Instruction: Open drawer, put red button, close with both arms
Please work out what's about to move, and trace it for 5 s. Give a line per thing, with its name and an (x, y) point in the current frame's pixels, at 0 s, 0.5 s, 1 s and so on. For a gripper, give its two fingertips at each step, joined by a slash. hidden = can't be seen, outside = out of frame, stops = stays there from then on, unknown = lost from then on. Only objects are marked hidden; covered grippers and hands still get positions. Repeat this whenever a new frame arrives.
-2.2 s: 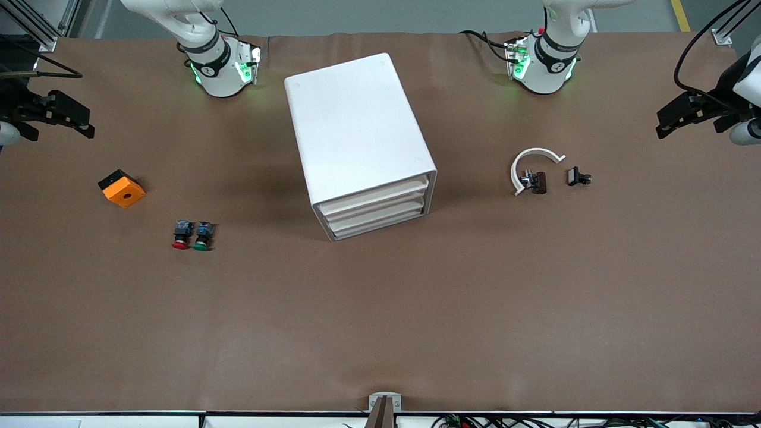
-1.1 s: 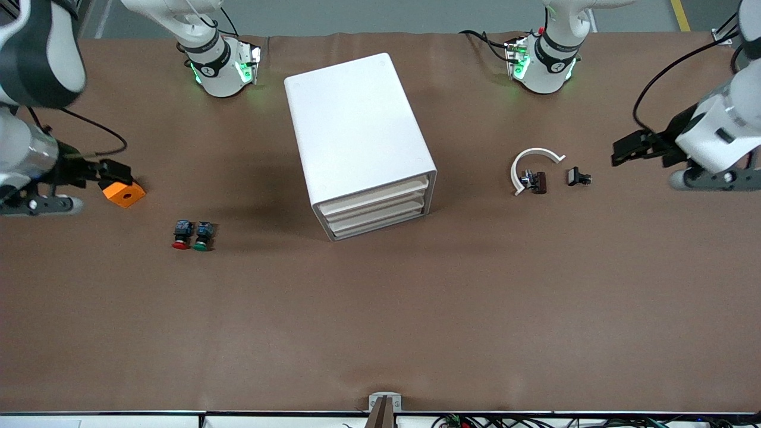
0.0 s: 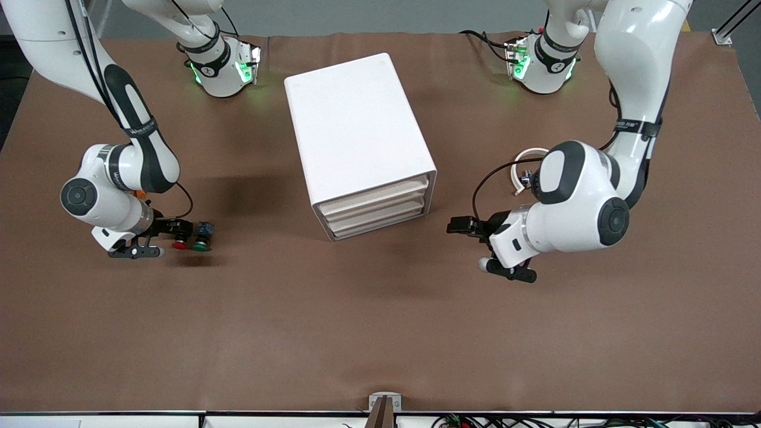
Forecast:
red push button: (182, 234) (182, 234) (182, 234) (178, 236) (169, 243) (181, 250) (226, 262) (268, 279) (300, 284) (321, 281) (321, 282)
robot's left gripper: (448, 229)/(478, 238) (425, 236)/(442, 250) (401, 229)/(413, 241) (408, 221)/(414, 230) (410, 211)/(413, 218) (409, 206)/(410, 212) (410, 199)/(410, 205) (405, 198)/(406, 204) (400, 192)/(401, 196) (399, 193)/(400, 195) (401, 205)/(402, 207)
robot's right gripper: (156, 233)/(187, 232) (164, 230)/(194, 229) (169, 228)/(193, 228) (176, 230)/(189, 230) (151, 235)/(167, 233) (170, 244)/(187, 240) (216, 257)/(234, 250) (256, 283)/(274, 275) (293, 286)/(310, 276) (313, 285)/(329, 275) (312, 286)/(329, 276)

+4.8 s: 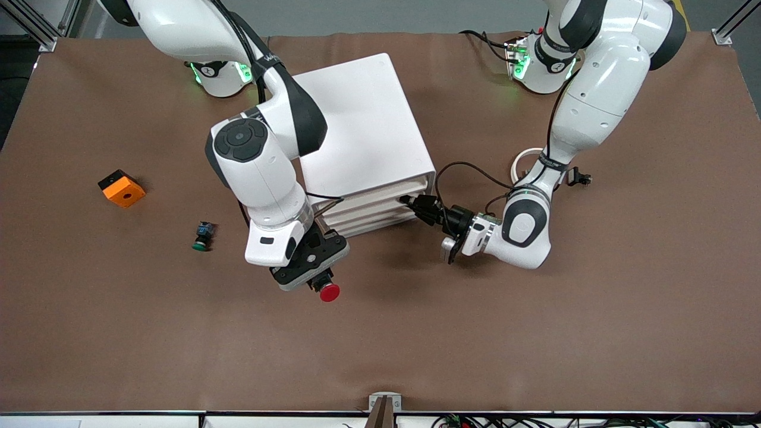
red push button: (322, 282) (320, 283) (324, 275) (328, 260) (353, 241) (367, 237) (374, 239) stops
white drawer: (361, 162) (370, 187) (372, 199) (375, 207) stops
robot's left gripper: (400, 197)/(400, 199) (408, 221)/(408, 224) (408, 236)/(409, 238) (411, 244)/(411, 246) (413, 252)/(416, 260) (447, 277)/(462, 280) (507, 281)/(534, 281) (558, 245)/(599, 247) (607, 221)/(655, 220) (615, 223)/(664, 222) (541, 276)/(584, 272)
robot's right gripper: (312, 286)/(329, 275) (309, 287)/(326, 277) (312, 281)/(326, 268) (315, 269)/(323, 253) (341, 246)/(347, 231) (354, 243)/(359, 228) (362, 246)/(366, 231) (362, 247)/(366, 233) (360, 256)/(368, 228) (355, 255)/(366, 222) (332, 258)/(348, 222)

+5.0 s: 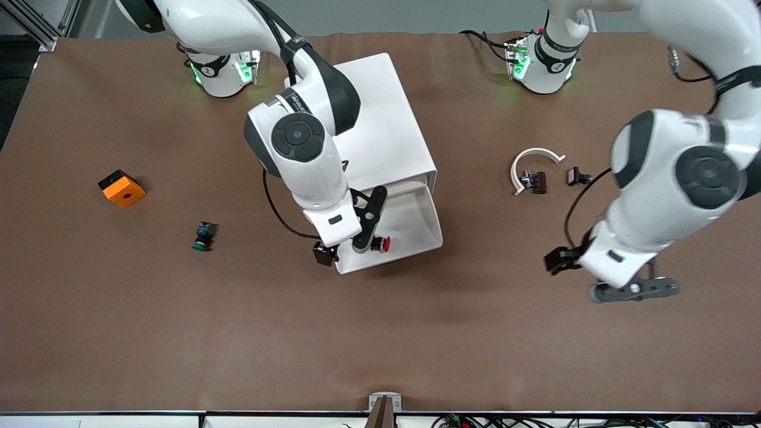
red push button: (373, 243) (373, 243) (373, 243) (373, 243) (370, 236) (367, 219) (363, 207) hidden hidden hidden hidden
white drawer: (376, 209) (376, 209) (376, 209) (376, 209) (374, 203) (370, 187) (365, 173) (363, 166) (362, 160) stops
robot's left gripper: (551, 272)/(595, 268) (457, 290)/(497, 290) (415, 280)/(451, 281) (397, 269)/(431, 269) (385, 260)/(419, 258) (380, 243)/(412, 240) (372, 229)/(405, 225) (365, 220)/(397, 216) (366, 218)/(398, 214) (414, 258)/(449, 253) (536, 277)/(575, 265)
robot's right gripper: (335, 258)/(350, 222) (291, 258)/(316, 220) (218, 211)/(259, 181) (141, 184)/(185, 164) (87, 171)/(134, 157) (28, 163)/(79, 158) (13, 161)/(67, 156) outside/(53, 153) outside/(41, 146) outside/(46, 145) outside/(46, 146)

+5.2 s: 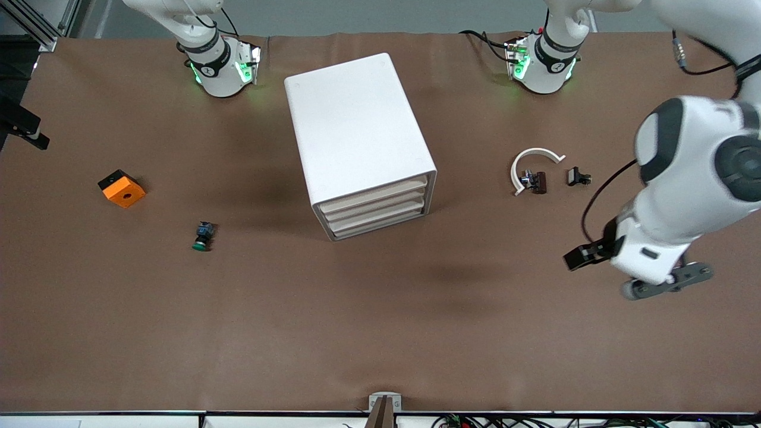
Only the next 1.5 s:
robot's left gripper: (573, 265)/(615, 253) (658, 213)/(706, 202) (657, 161)/(705, 150) (657, 146)/(705, 136)
robot's right gripper: outside/(47, 146) (17, 146)/(70, 143) (6, 145)/(58, 143) (4, 144)/(57, 143)

